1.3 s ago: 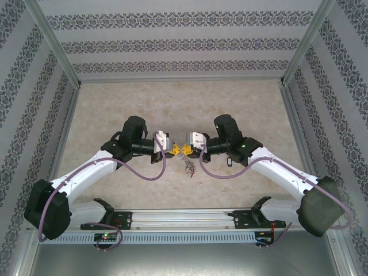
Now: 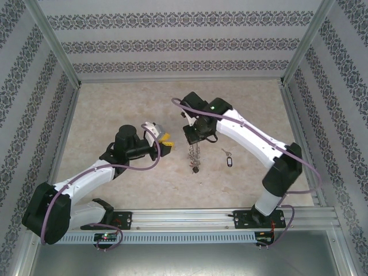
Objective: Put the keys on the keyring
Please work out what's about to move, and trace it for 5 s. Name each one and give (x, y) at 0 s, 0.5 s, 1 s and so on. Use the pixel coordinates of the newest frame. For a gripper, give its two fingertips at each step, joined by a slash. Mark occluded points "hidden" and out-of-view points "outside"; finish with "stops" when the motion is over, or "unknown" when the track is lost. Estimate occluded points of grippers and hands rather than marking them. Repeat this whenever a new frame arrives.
large metal keyring disc: (194, 154) (194, 154) (194, 154) (194, 154) (196, 153) (195, 152) (194, 150) (197, 151) (198, 154) (196, 159) (195, 167)
key with red tag: (194, 164) hidden hidden hidden hidden hidden hidden (189, 168) (185, 167) (180, 166) (182, 171)
robot's left gripper: (170, 137)/(174, 144) (187, 143)/(190, 152) (191, 146)/(193, 156) (192, 151)/(192, 161) (191, 150)/(191, 158) (192, 152)/(193, 155) (192, 151)/(192, 151) (193, 144)/(193, 144) (193, 142)/(193, 142) (193, 154)/(193, 154) (193, 159)/(193, 159)
robot's right gripper: (193, 138)/(194, 138) (200, 146)/(200, 146) (199, 150)/(199, 150) (197, 152)/(197, 152) (195, 153)/(195, 153) (194, 151)/(194, 151) (194, 149)/(194, 150) (203, 134)/(206, 137) (206, 140)/(211, 137) (205, 150)/(206, 145) (202, 158)/(200, 152)

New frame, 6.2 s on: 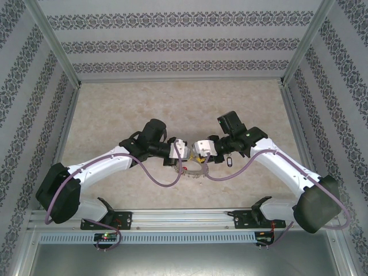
large metal keyring disc: (192, 167) (192, 164) (192, 158) (192, 154) (192, 157) (193, 161) (193, 161) (194, 161) (190, 165) (188, 166) (191, 167)
key with red tag: (184, 170) (182, 172) (179, 164) (176, 159) (179, 164) (181, 170) hidden hidden (177, 169) (176, 171) (184, 170)
robot's left gripper: (192, 157)/(192, 157) (192, 155)/(192, 155) (191, 150)/(191, 156) (185, 133)/(187, 142) (192, 141)/(192, 144) (192, 147)/(192, 147) (191, 151)/(191, 151) (191, 152)/(191, 152) (191, 154)/(191, 154) stops
robot's right gripper: (197, 159)/(196, 154) (195, 158)/(194, 155) (195, 156)/(195, 155) (197, 141)/(198, 141) (195, 144)/(195, 144) (194, 147)/(194, 147) (202, 152)/(203, 142) (203, 146)/(203, 139) (198, 157)/(198, 150) (197, 158)/(197, 153) (194, 156)/(194, 151)

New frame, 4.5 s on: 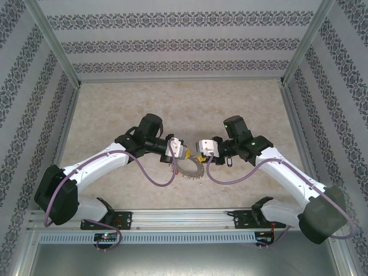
large metal keyring disc: (188, 166) (191, 167) (191, 167) (191, 166) (190, 165) (190, 165) (192, 154) (192, 151) (190, 153) (189, 156) (187, 159)
key with red tag: (176, 171) (184, 170) (182, 172) (181, 172) (182, 172) (182, 171) (188, 157) (186, 153) (183, 155) (181, 159) (180, 163)
robot's left gripper: (190, 155)/(190, 155) (191, 156)/(191, 156) (192, 156)/(192, 156) (192, 156)/(192, 156) (192, 156)/(192, 156) (192, 156)/(192, 156) (182, 134)/(183, 147) (185, 132)/(186, 138) (189, 136)/(189, 142) (188, 142)/(188, 142) (184, 148)/(184, 148)
robot's right gripper: (197, 158)/(197, 153) (194, 156)/(194, 151) (197, 157)/(197, 153) (198, 159)/(197, 154) (197, 159)/(196, 154) (194, 156)/(194, 156) (194, 145)/(194, 145) (192, 137)/(192, 137) (190, 140)/(190, 140) (190, 142)/(190, 142) (195, 146)/(196, 139)

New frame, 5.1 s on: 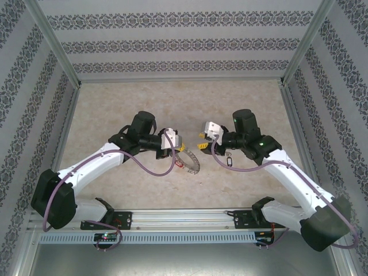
key with black tag: (228, 159) (228, 159) (228, 159) (229, 158) (229, 158) (229, 159) (230, 159) (230, 159) (230, 159) (219, 151) (203, 148)
robot's right gripper: (198, 145)/(199, 137) (229, 137)/(236, 137) (227, 158)/(234, 157) (229, 155)/(232, 155) (228, 155)/(231, 154) (229, 157)/(232, 156) (229, 157)/(233, 156) (230, 158)/(233, 157) (232, 158)/(232, 158) (218, 150)/(218, 149) (203, 149)/(204, 149)

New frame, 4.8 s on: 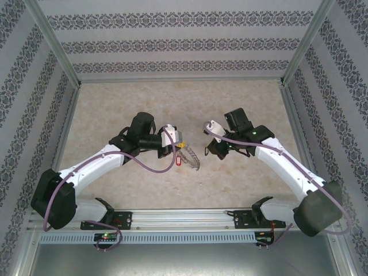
key with black tag: (207, 148) (196, 148) (191, 150) (192, 148) (192, 148) (193, 147) (194, 148) stops
robot's left gripper: (185, 145)/(185, 145) (186, 142)/(186, 142) (186, 143)/(186, 143) (186, 141)/(186, 141) (187, 140)/(187, 140) (188, 139)/(188, 140) (188, 139)/(188, 139) (190, 140)/(190, 141) stops
robot's right gripper: (208, 148)/(208, 147) (196, 148)/(196, 148) (191, 145)/(192, 145) (193, 144)/(193, 143) (194, 143)/(194, 143) (195, 145)/(195, 145) (194, 144)/(196, 144) (201, 148)/(203, 142) (199, 145)/(199, 139) (195, 147)/(195, 143) (195, 143)/(196, 142)

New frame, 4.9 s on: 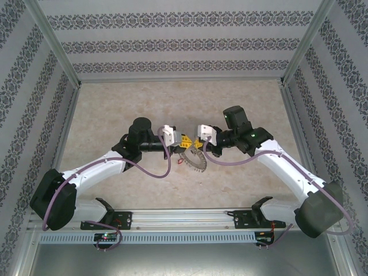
large metal keyring disc: (193, 158) (192, 154) (192, 151) (192, 150) (193, 150) (194, 149) (194, 151) (193, 154) (191, 157) stops
key with black tag: (194, 151) (198, 149) (203, 148) (205, 148) (205, 151) (203, 153) (202, 155) (201, 159) (198, 164) stops
key with red tag: (181, 161) (189, 158) (198, 156) (202, 156) (200, 157) (199, 157) (198, 157) (197, 160) (196, 164) stops
robot's left gripper: (192, 143)/(192, 145) (180, 128)/(184, 139) (185, 134)/(191, 146) (192, 134)/(196, 146) (190, 142)/(192, 152) (190, 147)/(190, 149) (189, 149)/(190, 150) (186, 154)/(186, 155) (185, 156)/(184, 158) stops
robot's right gripper: (195, 145)/(195, 145) (201, 138)/(202, 138) (202, 137)/(202, 137) (197, 140)/(197, 140) (194, 139)/(194, 139) (192, 140)/(193, 140) (199, 135)/(202, 135) (196, 147)/(197, 142) (190, 157)/(189, 151) (188, 160)/(187, 157) (188, 160)/(187, 157)

